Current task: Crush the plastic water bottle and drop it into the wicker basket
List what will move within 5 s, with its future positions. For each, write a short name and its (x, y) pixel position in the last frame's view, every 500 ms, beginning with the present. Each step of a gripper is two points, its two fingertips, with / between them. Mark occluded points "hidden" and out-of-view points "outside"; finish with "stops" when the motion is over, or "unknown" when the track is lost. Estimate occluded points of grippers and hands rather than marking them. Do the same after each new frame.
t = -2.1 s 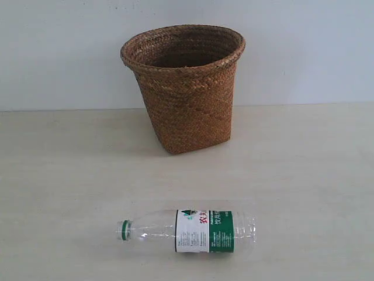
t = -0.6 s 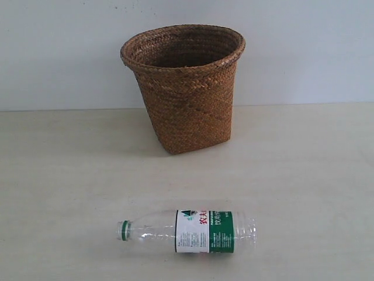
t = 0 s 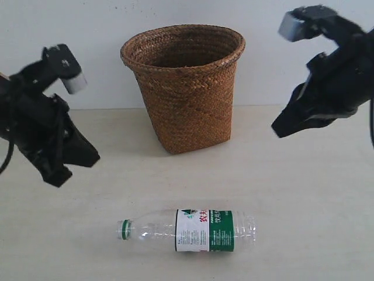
robot's left gripper: (95, 158)/(96, 161) (116, 194)/(114, 230) (131, 206)/(126, 241) (136, 219)/(130, 253) (138, 229)/(135, 247) (138, 229)/(135, 247) (138, 229)/(135, 247) (139, 228)/(136, 246) (140, 229)/(138, 247) (136, 229)/(134, 247) (136, 229)/(134, 247)
robot's right gripper: (274, 131)/(274, 131) (232, 177)/(232, 177) (225, 193)/(225, 193) (224, 193)/(225, 193) (224, 191)/(224, 191) (190, 200)/(190, 200) (171, 218)/(171, 218) (187, 235)/(187, 235) (193, 234)/(193, 234) (218, 202)/(218, 201) (219, 223)/(219, 222)

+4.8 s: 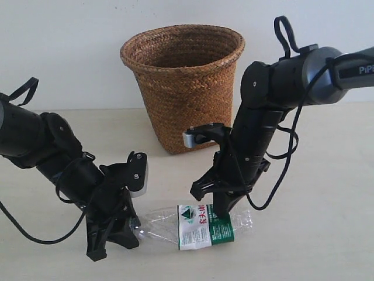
clear plastic water bottle: (188, 227) (188, 228) (188, 225) (188, 220) (185, 180) (181, 117) (176, 53) hidden hidden hidden hidden
robot's left gripper: (136, 229)/(134, 247) (135, 229)/(134, 247) (135, 229)/(134, 247) (134, 227)/(132, 245) (137, 198)/(134, 218) (137, 74)/(141, 92) (120, 0)/(149, 44) (137, 39)/(139, 42) (49, 100)/(51, 101) outside outside
robot's right gripper: (218, 216)/(219, 216) (219, 230)/(219, 230) (222, 210)/(222, 210) (251, 155)/(251, 154) (334, 124)/(334, 124) (325, 137)/(326, 137) (318, 136)/(318, 136) (312, 105)/(313, 105) (373, 145)/(373, 144) outside outside

